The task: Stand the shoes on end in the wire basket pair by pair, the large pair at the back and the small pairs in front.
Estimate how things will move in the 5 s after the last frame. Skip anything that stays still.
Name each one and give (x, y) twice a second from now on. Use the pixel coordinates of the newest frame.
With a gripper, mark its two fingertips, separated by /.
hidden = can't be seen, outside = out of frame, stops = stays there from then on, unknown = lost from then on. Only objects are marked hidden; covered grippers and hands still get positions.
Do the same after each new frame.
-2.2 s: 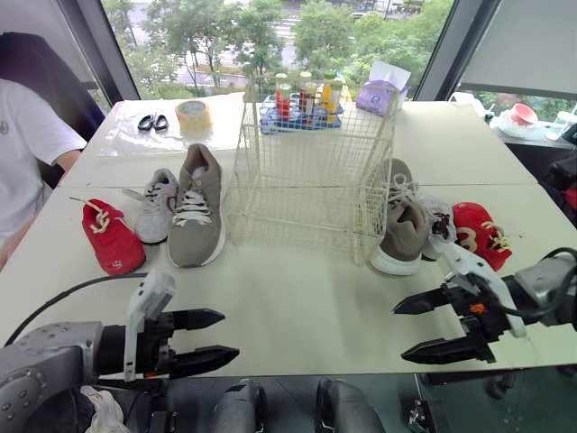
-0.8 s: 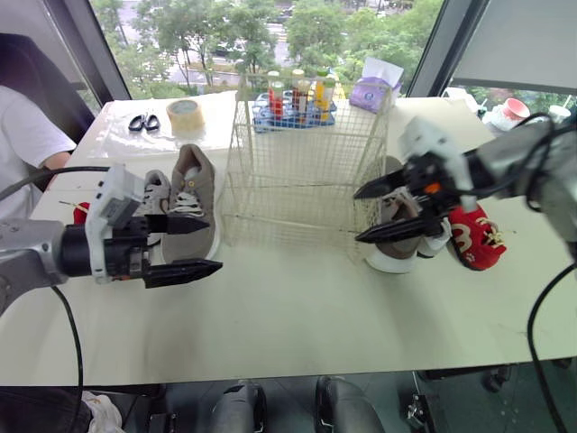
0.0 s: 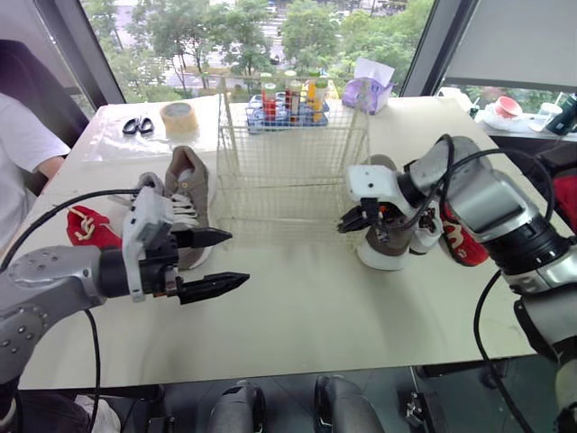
white wire basket: (294, 170) (279, 175) (285, 176) stops
large grey sneaker: (382, 214) (384, 214) (389, 215) (389, 216) (409, 166) (434, 102) (432, 33) (326, 28) (260, 47) (251, 38) (234, 20)
left gripper: (233, 235)/(251, 275) (232, 234)/(250, 273) (251, 232)/(273, 265) (281, 259)/(305, 294) (272, 239)/(292, 268) (251, 205)/(268, 225) (188, 100)/(196, 109) (180, 19)/(182, 23) (199, 3)/(202, 10) (196, 22)/(200, 30) (194, 43)/(199, 53)
right gripper: (341, 219)/(337, 229) (330, 233)/(330, 253) (393, 127)/(367, 156) (421, 196)/(387, 201) (443, 175)/(415, 176) (468, 120)/(446, 123) (478, 39)/(457, 40) (391, 23)/(377, 36) (334, 43)/(326, 65) (333, 46)/(328, 56) (325, 51)/(323, 44)

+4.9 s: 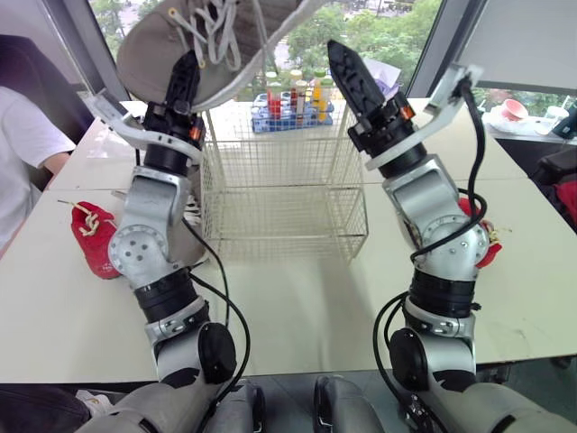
large grey sneaker: (239, 23) (221, 17) (238, 22) (272, 34) (287, 48) (298, 43) (336, 43) (341, 39) (336, 60) (333, 86) (334, 105)
left gripper: (192, 50)/(197, 59) (188, 31)/(193, 43) (201, 37)/(205, 48) (229, 55)/(231, 63) (238, 76)/(237, 82) (231, 98)/(238, 104) (196, 167)/(241, 182) (185, 202)/(226, 214) (176, 212)/(216, 225) (177, 206)/(216, 218) (182, 199)/(219, 210)
right gripper: (332, 47)/(329, 40) (325, 47)/(323, 40) (323, 33)/(321, 24) (314, 19)/(314, 9) (321, 11)/(324, 3) (332, 3)/(334, 0) (361, 0)/(358, 0) (370, 0)/(366, 1) (347, 45)/(340, 50) (336, 79)/(327, 92) (347, 87)/(338, 110)

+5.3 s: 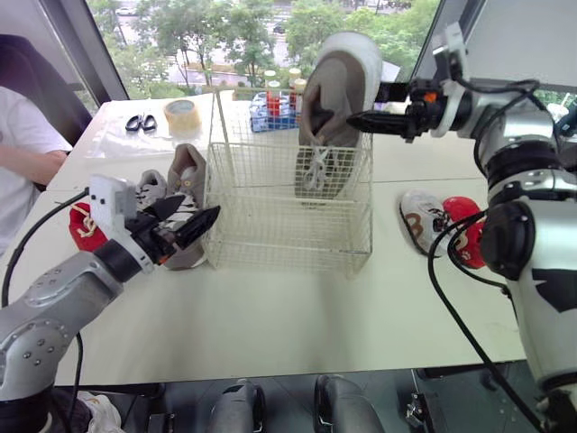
white wire basket: (288, 180) (288, 180) (289, 180) (294, 180) (298, 180) stops
large grey sneaker: (335, 117) (336, 117) (337, 119) (343, 119) (349, 119) (354, 119) (354, 120) stops
large grey sneaker: (185, 208) (185, 208) (186, 208) (188, 208) (168, 138) (161, 34) (227, 39) (280, 44) (282, 49) (273, 56) (264, 67)
small white sneaker: (146, 207) (146, 207) (147, 207) (149, 206) (153, 204) stops
left gripper: (186, 195)/(221, 206) (158, 182)/(195, 187) (162, 158)/(179, 163) (178, 167)/(188, 173) (154, 104)/(164, 109) (129, 3)/(148, 10) (191, 11)/(213, 22) (241, 18)/(264, 32) (240, 18)/(261, 29) (228, 23)/(249, 31) (224, 39)/(245, 46)
right gripper: (353, 91)/(345, 120) (423, 68)/(407, 99) (325, 190)/(317, 246) (324, 183)/(308, 233) (324, 161)/(304, 210) (334, 131)/(316, 182) (362, 122)/(340, 168) (382, 114)/(358, 157) (374, 117)/(351, 159) (368, 118)/(346, 159) (363, 117)/(340, 156)

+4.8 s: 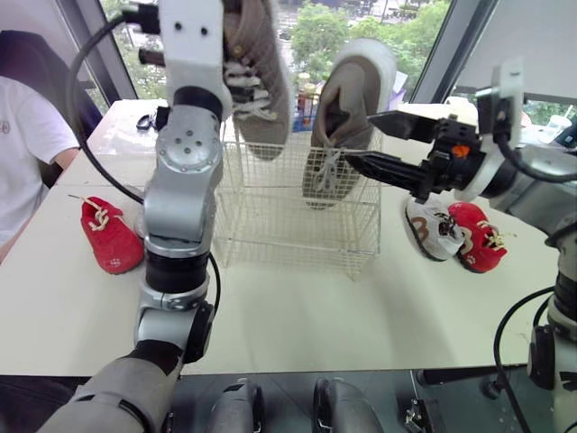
large grey sneaker: (348, 122) (351, 122) (352, 123) (355, 123) (360, 124) (358, 124) (356, 124) (352, 123) (348, 122) (344, 121) (340, 121)
large grey sneaker: (256, 61) (268, 80) (275, 104) (290, 118) (295, 119) (294, 119) (292, 119) (287, 119) (282, 118) (278, 118) (276, 118)
small white sneaker: (434, 227) (436, 229) (436, 229) (438, 230) (442, 231) (441, 231) (441, 232) hidden hidden hidden (289, 35)
left gripper: (212, 32)/(233, 38) (232, 60)/(255, 67) (232, 95)/(262, 107) (225, 144)/(260, 166) (249, 216)/(278, 246) (284, 244)/(312, 280) (269, 210)/(294, 239) (235, 132)/(253, 152) (201, 54)/(211, 65) (181, 4)/(189, 8) (203, 0)/(209, 6)
right gripper: (366, 118)/(343, 157) (361, 123)/(339, 161) (358, 138)/(340, 174) (403, 153)/(382, 178) (473, 188)/(438, 196) (466, 228)/(429, 232) (456, 229)/(424, 235) outside outside outside (325, 25)/(327, 54)

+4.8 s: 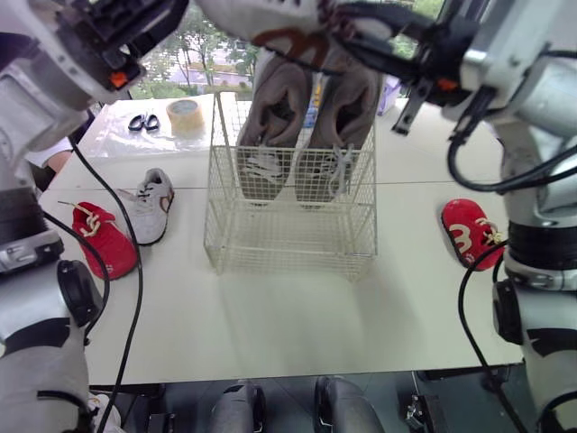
large grey sneaker: (342, 121) (339, 121) (341, 120) (342, 121) (342, 121) (342, 121) (341, 121) (343, 120) (350, 120) (353, 119) (355, 118)
small white sneaker: (293, 23) (276, 40) (215, 0) (213, 3) (254, 24) (283, 38) (314, 52) (366, 110) (356, 171) (351, 185) (352, 185)
left gripper: (182, 0)/(191, 3) (210, 0)/(215, 8) (144, 0)/(157, 0) (178, 3)/(185, 4) (212, 22)/(216, 30) (240, 50)/(241, 60) (238, 108)/(250, 110) (212, 170)/(248, 168) (190, 180)/(228, 183) (138, 178)/(181, 182) (108, 166)/(146, 172)
right gripper: (335, 8)/(333, 35) (329, 34)/(328, 62) (407, 0)/(363, 6) (355, 0)/(359, 0) (346, 0)/(351, 0) (343, 0)/(347, 0) (363, 3)/(363, 5) (378, 46)/(372, 56) (346, 119)/(345, 150) (343, 122)/(340, 175) (332, 146)/(330, 211)

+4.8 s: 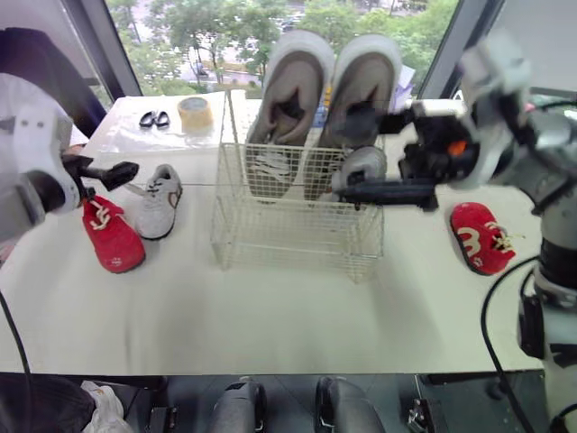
large grey sneaker: (355, 118) (354, 117) (355, 115) (358, 115) (359, 119) (360, 120) (360, 121) (364, 122) (366, 123) (360, 124) (352, 125)
large grey sneaker: (288, 115) (286, 114) (287, 113) (290, 112) (292, 115) (294, 117) (295, 118) (298, 119) (300, 120) (295, 121) (288, 123)
small white sneaker: (159, 202) (156, 203) (151, 189) (169, 113) (216, 50) (248, 95) (280, 140) (282, 170) (284, 177) (279, 180) (273, 181)
left gripper: (94, 160)/(139, 166) (138, 178)/(159, 185) (157, 178)/(165, 185) (160, 97)/(174, 103) (192, 23)/(217, 29) (224, 81)/(254, 91) (257, 138)/(291, 154) (252, 161)/(295, 188) (243, 163)/(282, 187) (252, 194)/(286, 217) (279, 230)/(306, 250)
right gripper: (336, 127)/(334, 193) (323, 185)/(322, 245) (319, 218)/(318, 275) (325, 212)/(326, 266) (334, 209)/(338, 260) (350, 221)/(353, 270) (366, 233)/(368, 280) (365, 234)/(367, 279) (387, 211)/(384, 246) (525, 200)/(493, 205) (542, 271)/(492, 266)

